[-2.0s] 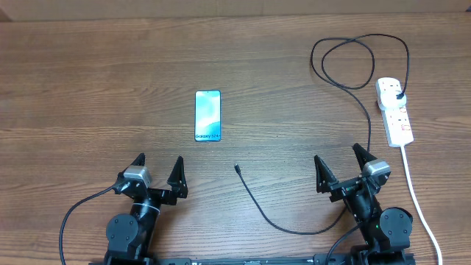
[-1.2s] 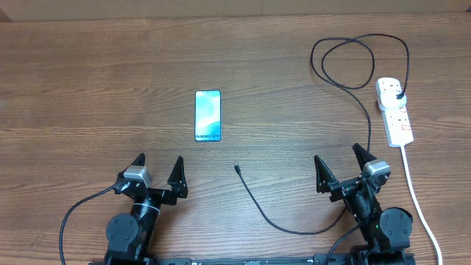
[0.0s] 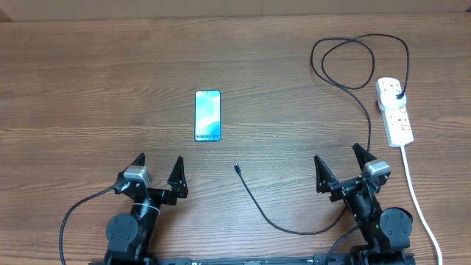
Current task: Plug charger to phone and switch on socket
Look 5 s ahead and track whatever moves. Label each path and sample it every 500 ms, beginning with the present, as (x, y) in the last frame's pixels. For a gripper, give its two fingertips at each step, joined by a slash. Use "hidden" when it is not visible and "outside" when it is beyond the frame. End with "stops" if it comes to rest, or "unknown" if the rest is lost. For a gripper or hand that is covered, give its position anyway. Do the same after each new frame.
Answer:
robot's left gripper: (144, 156)/(180, 158) (144, 156)/(180, 158) (144, 156)/(180, 158) (144, 156)/(180, 158) (144, 156)/(180, 158) (142, 155)/(178, 157) (146, 155)/(181, 158) (146, 169)/(184, 175) (151, 134)/(192, 133) (175, 105)/(209, 98) (179, 109)/(211, 102)

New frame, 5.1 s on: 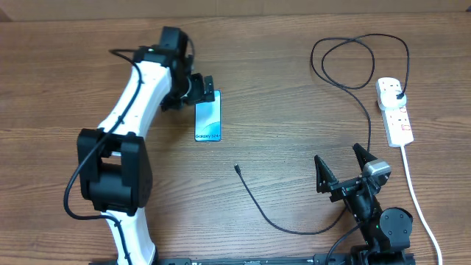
Galaxy smartphone with blue screen: (208, 116) (208, 116) (208, 116) (208, 116) (210, 118) (208, 125) (198, 128) stops
robot's left gripper: (181, 104)/(213, 98) (191, 102)/(224, 101) (191, 116)/(222, 113) (194, 124)/(221, 122) (194, 125)/(225, 124) (196, 126)/(219, 125) (189, 145)/(222, 145) (180, 108)/(213, 106) (185, 127)/(217, 128) (185, 133)/(217, 134) (185, 129)/(217, 129)

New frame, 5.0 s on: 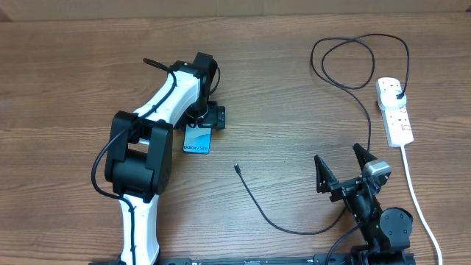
Galaxy smartphone with blue screen: (198, 128) (198, 128) (198, 128) (198, 128) (201, 128) (211, 128) (219, 129) (227, 130) stops
robot's left gripper: (185, 130)/(217, 129) (178, 104)/(213, 105) (182, 126)/(214, 128) (185, 126)/(216, 127) (188, 133)/(217, 133) (201, 136)/(228, 133) (214, 138)/(237, 131) (224, 133)/(242, 122) (232, 129)/(247, 116) stops

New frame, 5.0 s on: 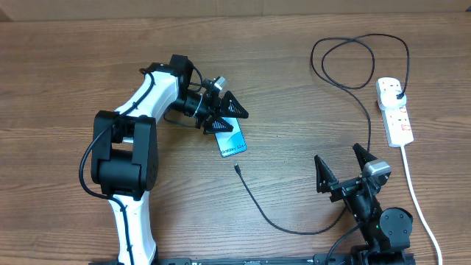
robot's left gripper: (233, 129)/(248, 115) (233, 129)/(248, 115) (235, 128)/(249, 114) (234, 128)/(248, 113) (234, 125)/(245, 109) (235, 123)/(242, 105) (236, 122)/(242, 106) (218, 133)/(236, 120) (217, 120)/(250, 118) (207, 134)/(239, 133) (204, 130)/(236, 130)

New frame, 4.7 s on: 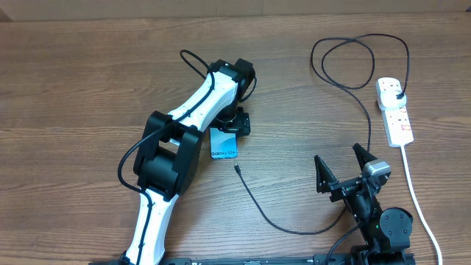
Galaxy smartphone with blue screen: (223, 132) (222, 132) (222, 132) (223, 132) (223, 132) (225, 133) (231, 131) (238, 124) (239, 124) (237, 125) (233, 128)
robot's left gripper: (203, 135)/(236, 136) (203, 128)/(235, 127) (207, 132)/(239, 127) (210, 133)/(236, 128) (210, 132)/(236, 129) (212, 133)/(238, 130) (217, 133)/(242, 128) (227, 127)/(247, 117) (224, 131)/(250, 124) (222, 128)/(253, 124) (213, 140)/(245, 140)

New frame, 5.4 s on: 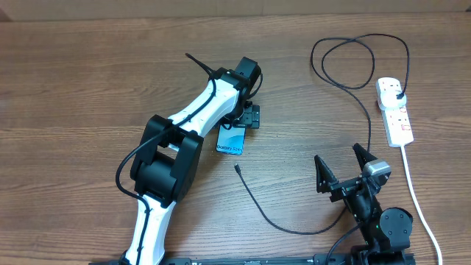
Galaxy smartphone with blue screen: (233, 130) (232, 130) (231, 130) (231, 130) (231, 130) (233, 129) (237, 126) (241, 125) (245, 126) (249, 127) (250, 127)
robot's left gripper: (217, 124)/(249, 125) (217, 126)/(246, 128) (216, 127)/(247, 129) (215, 129)/(247, 131) (217, 129)/(245, 130) (218, 129)/(243, 130) (221, 132)/(243, 126) (240, 131)/(253, 115) (246, 134)/(254, 111) (246, 136)/(254, 110) (247, 134)/(254, 106)

